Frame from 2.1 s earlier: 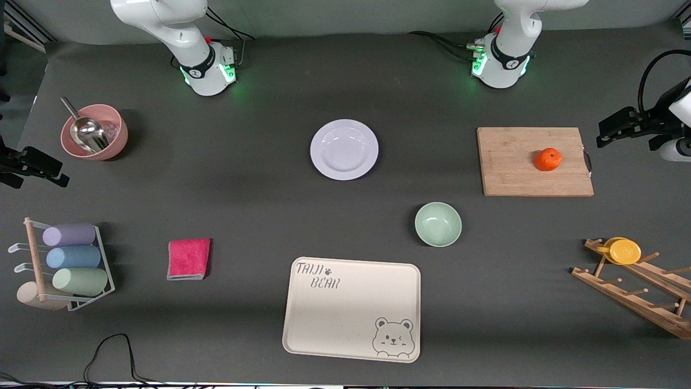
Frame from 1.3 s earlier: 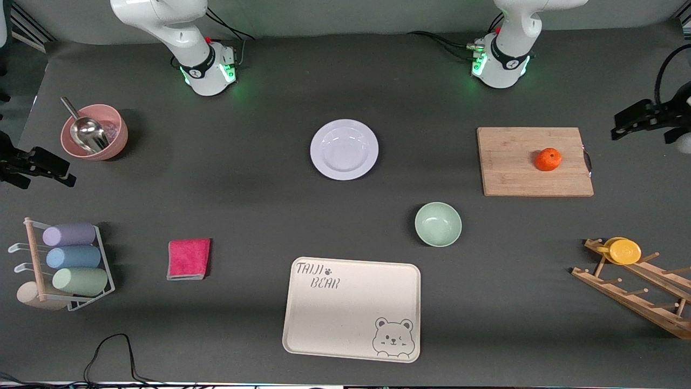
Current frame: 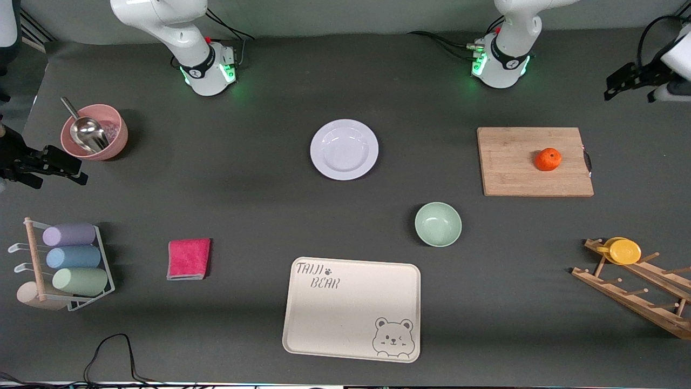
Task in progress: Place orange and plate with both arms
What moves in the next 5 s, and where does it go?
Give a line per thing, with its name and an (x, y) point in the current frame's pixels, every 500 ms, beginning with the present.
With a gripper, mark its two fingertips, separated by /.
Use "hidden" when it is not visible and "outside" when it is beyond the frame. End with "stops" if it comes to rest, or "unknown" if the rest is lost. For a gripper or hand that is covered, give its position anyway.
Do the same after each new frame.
orange: (548, 159) (548, 159) (548, 159) (548, 159) (548, 159) (548, 160) (561, 155) (590, 135) (482, 128) (389, 128) (344, 137)
robot's left gripper: (607, 98)/(647, 99) (572, 128)/(606, 130) (553, 142)/(584, 144) (543, 153)/(573, 155) (536, 158)/(565, 160) (536, 158)/(557, 160) (547, 155)/(568, 156) (582, 130)/(610, 132) (465, 127)/(492, 126) (362, 124)/(385, 122) (333, 136)/(354, 134)

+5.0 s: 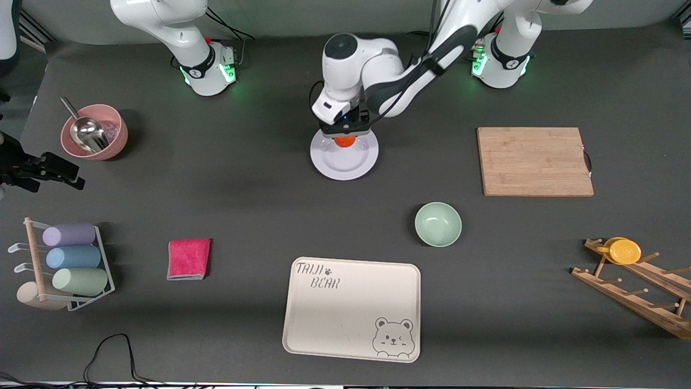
orange: (344, 137) (343, 150) stops
robot's left gripper: (333, 136)/(354, 134) (332, 149)/(351, 147) (336, 154)/(356, 152) (329, 144)/(357, 141) (375, 132)/(409, 125) (486, 156)/(526, 143) (535, 166)/(576, 151) (588, 175)/(632, 165) (602, 167)/(648, 161) (592, 168)/(638, 163) (592, 167)/(638, 164)
robot's right gripper: (40, 188)/(81, 186) (111, 205)/(139, 201) (175, 225)/(192, 225) (212, 221)/(223, 219) (245, 204)/(250, 200) (272, 188)/(275, 179) (290, 179)/(295, 166) (300, 168)/(303, 153) (307, 164)/(310, 147) (313, 161)/(315, 145) (318, 159)/(319, 143)

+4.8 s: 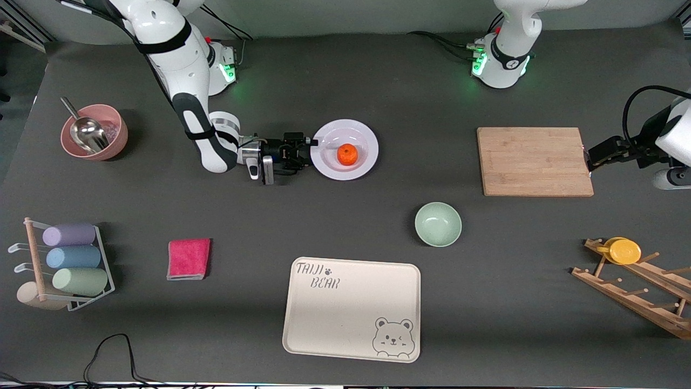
orange: (348, 155) (348, 149) (348, 143) (347, 140) (347, 138) (347, 137) (342, 165) (335, 218) (331, 261) (336, 278) (341, 296)
pale lavender plate: (344, 149) (345, 146) (346, 144) (347, 143) (348, 145) (349, 146) (346, 175) (338, 226) (334, 267) (339, 284) (343, 301)
robot's right gripper: (317, 160)/(319, 143) (319, 158)/(321, 144) (320, 154)/(321, 149) (321, 151)/(321, 150) (322, 151)/(322, 150) (325, 150)/(325, 149) (315, 170)/(315, 170) (305, 219)/(305, 219) (300, 276)/(300, 276) (305, 300)/(305, 300) (313, 300)/(313, 300)

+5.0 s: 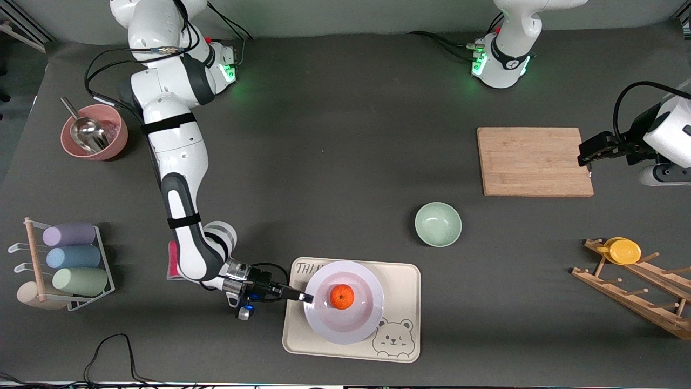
orange: (341, 296) (342, 295) (340, 295) (325, 297) stops
pale lavender plate: (343, 301) (344, 300) (343, 302) (328, 303) stops
cream tray with bear print: (352, 309) (352, 309) (352, 309) (337, 310) stops
robot's right gripper: (313, 300)/(313, 300) (314, 299)/(315, 300) (310, 300)/(311, 301) (289, 306)/(293, 305) (282, 307)/(290, 301) (246, 305)/(261, 297) (203, 277)/(227, 270) (152, 240)/(184, 232) (112, 195)/(149, 184) (67, 176)/(112, 165) (48, 179)/(92, 171)

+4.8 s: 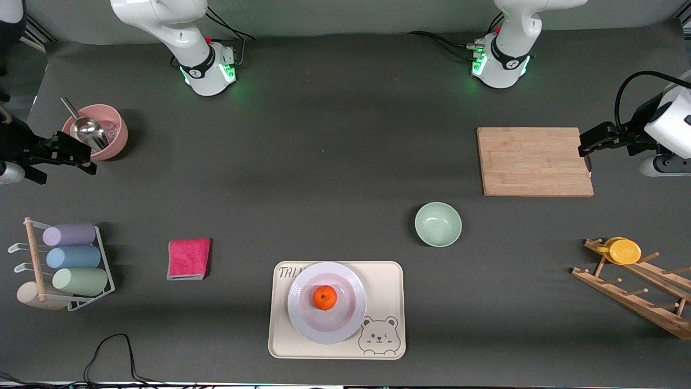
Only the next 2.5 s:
robot's right gripper: (47, 179)/(93, 171) (99, 181)/(139, 174) (99, 170)/(138, 163) (82, 167)/(123, 162) stops

